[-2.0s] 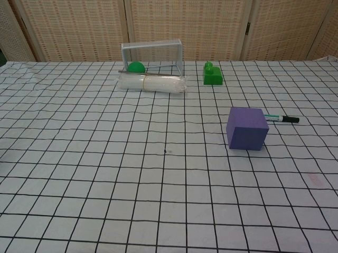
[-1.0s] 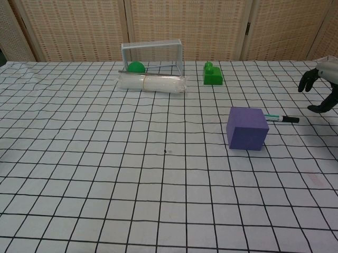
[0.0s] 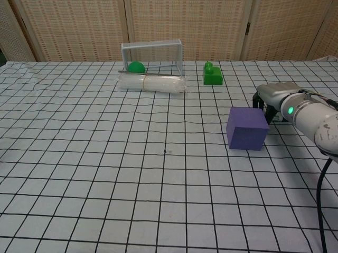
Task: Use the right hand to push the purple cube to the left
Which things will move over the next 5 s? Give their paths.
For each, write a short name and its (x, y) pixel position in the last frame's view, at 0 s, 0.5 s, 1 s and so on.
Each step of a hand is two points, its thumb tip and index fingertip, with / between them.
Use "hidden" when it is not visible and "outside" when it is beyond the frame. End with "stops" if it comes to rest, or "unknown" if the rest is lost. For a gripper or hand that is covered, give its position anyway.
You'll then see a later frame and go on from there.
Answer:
purple cube: (247, 128) (247, 128) (247, 128) (247, 128) (247, 128) (247, 128) (247, 128) (247, 128) (241, 129) (209, 134) (198, 139)
green and white marker with black cap: (273, 118) (273, 118) (273, 120) (273, 121) (273, 122) (281, 120) (307, 119) (312, 132) (283, 129) (251, 131) (242, 141)
five-fingered robot hand: (263, 123)/(255, 111) (263, 124)/(256, 112) (263, 125)/(257, 114) (263, 126)/(256, 116) (263, 127)/(256, 118) (268, 126)/(264, 116) (289, 123)/(289, 114) (295, 135)/(294, 127) (266, 134)/(265, 125) (235, 137)/(233, 128) (226, 147)/(225, 138)

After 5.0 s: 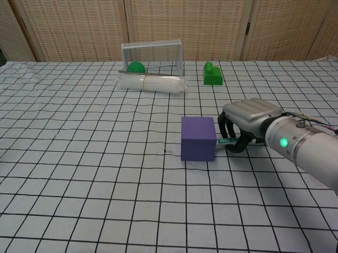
purple cube: (198, 139) (183, 140) (160, 141) (145, 144) (128, 145) (116, 145) (106, 146) (92, 148) (82, 149) (76, 150) (75, 150)
green and white marker with black cap: (242, 141) (230, 144) (208, 143) (193, 146) (178, 146) (166, 144) (155, 142) (140, 143) (138, 139) (151, 128) (241, 131)
five-fingered robot hand: (226, 147)/(225, 138) (213, 150)/(212, 141) (192, 149)/(191, 140) (178, 152)/(177, 143) (162, 152)/(161, 142) (150, 149)/(150, 140) (139, 148)/(139, 139) (125, 150)/(126, 140) (122, 145)/(123, 136) (134, 135)/(134, 125) (223, 138)/(221, 128)

